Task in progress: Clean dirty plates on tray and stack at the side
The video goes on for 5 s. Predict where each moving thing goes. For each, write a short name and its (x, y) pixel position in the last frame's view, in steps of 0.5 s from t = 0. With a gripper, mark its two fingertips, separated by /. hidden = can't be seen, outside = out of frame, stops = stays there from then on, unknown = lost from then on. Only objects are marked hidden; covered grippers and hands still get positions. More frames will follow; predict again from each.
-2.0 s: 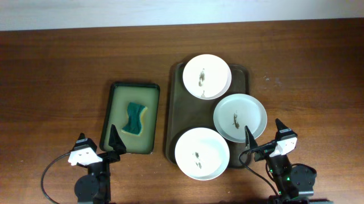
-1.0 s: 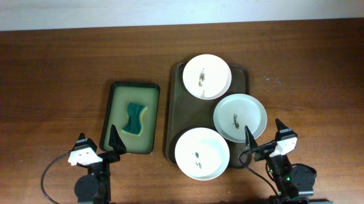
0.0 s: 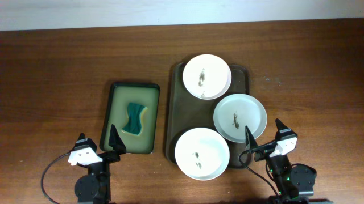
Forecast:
green and yellow sponge: (134, 119) (134, 119) (134, 119) (134, 119) (134, 119) (134, 119) (134, 119) (134, 119) (134, 119) (134, 120) (148, 90)
robot's left gripper: (84, 133)/(112, 126) (84, 133)/(112, 126) (84, 133)/(113, 126) (84, 133)/(112, 126) (84, 133)/(113, 126) (94, 129)/(123, 127) (95, 110)/(125, 105) (122, 111)/(139, 109) (125, 111)/(138, 110) (134, 119)/(137, 119) (150, 86)/(150, 86)
robot's right gripper: (247, 127)/(275, 120) (247, 127)/(275, 120) (247, 127)/(275, 120) (247, 127)/(275, 120) (247, 127)/(275, 120) (241, 129)/(268, 119) (243, 106)/(269, 99) (232, 106)/(249, 106) (244, 105)/(259, 107) (256, 111)/(273, 115) (259, 112)/(270, 115)

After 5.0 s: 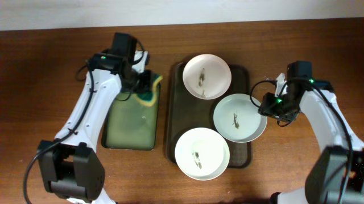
green and yellow sponge: (148, 90) (211, 103) (232, 109) (227, 110) (230, 113) (221, 109) (181, 96) (130, 100) (132, 115) stops
pale blue plate: (240, 118) (239, 111) (239, 113) (238, 113) (237, 113) (235, 113) (244, 108) (237, 108) (229, 104) (238, 100) (260, 98)
robot's left gripper: (150, 86)/(150, 86) (211, 98)/(211, 98) (241, 114)/(241, 114) (223, 108)/(223, 108) (247, 121)/(247, 121) (214, 105)/(214, 105) (172, 89)/(172, 89) (129, 93)/(129, 93) (131, 110)/(131, 110) stops
robot's right gripper: (259, 112)/(270, 115) (262, 118)/(262, 118) (262, 123)/(263, 123) (260, 122)/(261, 122) (261, 123)/(262, 123) (258, 122)/(258, 122) (272, 116)/(272, 116) (263, 105)/(263, 105) (255, 104)/(255, 104) (254, 103)/(255, 103) (304, 104)/(304, 104)

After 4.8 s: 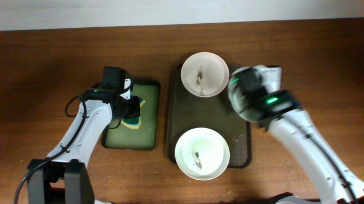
green and yellow sponge: (132, 114) (132, 114) (132, 113) (133, 112) (133, 109) (134, 115) (165, 118) (208, 120) (201, 120) (207, 123) (202, 123)
pale blue plate: (251, 95) (273, 102) (294, 109) (303, 112) stops
white plate: (202, 154) (202, 154) (202, 154) (206, 143) (212, 126) (212, 125) (212, 124) (213, 123) (210, 123) (211, 121) (206, 116)
robot's left gripper: (132, 110)/(132, 110) (132, 109)/(132, 109) (132, 109)/(132, 109) (132, 109)/(132, 109) (132, 108)/(132, 108) (134, 114)/(134, 114) (156, 98)/(156, 98) (212, 119)/(212, 119) (201, 122)/(201, 122) (211, 123)/(211, 123) (200, 119)/(200, 119)
robot's right gripper: (273, 98)/(273, 98) (324, 126)/(325, 128) (258, 115)/(272, 120) (222, 151)/(226, 150) (239, 121)/(239, 121) (236, 126)/(236, 126) (235, 125)/(236, 125) (237, 126)/(237, 126) (234, 126)/(234, 126) (236, 123)/(236, 123) (232, 122)/(232, 122)

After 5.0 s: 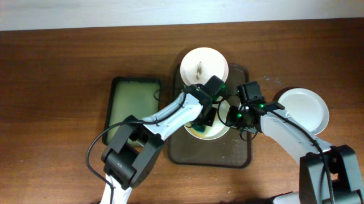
green and yellow sponge: (202, 123) (211, 121) (197, 113) (153, 111) (133, 113) (134, 113) stops
white plate: (206, 116) (210, 115) (211, 114) (212, 114) (211, 113) (209, 110) (208, 107) (208, 105) (223, 104) (272, 107) (308, 112)
robot's left gripper: (200, 119)/(200, 119) (204, 112)/(204, 112) (213, 119)/(213, 119) (141, 92)/(141, 92) (131, 105)/(140, 103) (119, 93)/(148, 90) stops
robot's right gripper: (232, 122)/(232, 122) (234, 122)/(234, 122) (235, 123)/(235, 123) (239, 113)/(242, 114) (234, 119)/(236, 119) (245, 110)/(246, 110) (228, 104)/(228, 104) (226, 104)/(226, 104) (229, 102)/(229, 102) (305, 107)/(305, 108) (312, 100)/(321, 111)

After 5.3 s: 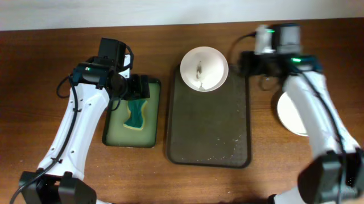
green and yellow sponge: (135, 114) (135, 114) (135, 114) (135, 114) (137, 110) (145, 97) (204, 110) (203, 115) (209, 116) (214, 121) (188, 115)
pale pink plate: (204, 69) (209, 80) (213, 92) (213, 108) (213, 118) (213, 118) (213, 117) (214, 116) (215, 115) (212, 115) (209, 115)
robot's left gripper: (119, 93)/(148, 90) (119, 93)/(148, 90) (119, 93)/(148, 90) (119, 94)/(147, 91) (135, 112)/(139, 112) (147, 94)/(147, 94) (205, 105)/(205, 105) (216, 113)/(216, 113) (201, 110)/(201, 110) (227, 122)/(227, 122) (188, 107)/(188, 107)
robot's right gripper: (241, 63)/(258, 62) (223, 70)/(225, 70) (243, 94)/(243, 94) (233, 119)/(241, 121) (238, 111)/(250, 110) (238, 118)/(245, 119) (237, 118)/(237, 118) (239, 117)/(239, 117) (236, 117)/(236, 117) (238, 117)/(238, 117) (232, 117)/(232, 117)

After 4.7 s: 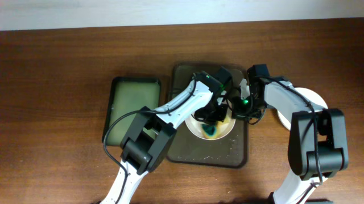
green and yellow sponge: (214, 124) (171, 110) (136, 102) (136, 115) stops
pale pink plate: (210, 116) (209, 115) (210, 112) (215, 104) (214, 103) (216, 101) (216, 99) (303, 102) (304, 111) stops
robot's left gripper: (214, 125)/(214, 125) (183, 103)/(183, 103) (136, 101)/(136, 101) (127, 99)/(145, 97) (118, 96)/(149, 92) stops
robot's right gripper: (233, 117)/(234, 117) (232, 117)/(232, 117) (235, 118)/(235, 118) (238, 102)/(239, 102) (231, 101)/(231, 101) (234, 100)/(235, 100) (237, 100)/(237, 100) (325, 118)/(325, 118) (254, 96)/(281, 96) (254, 102)/(289, 94) (246, 126)/(275, 121)

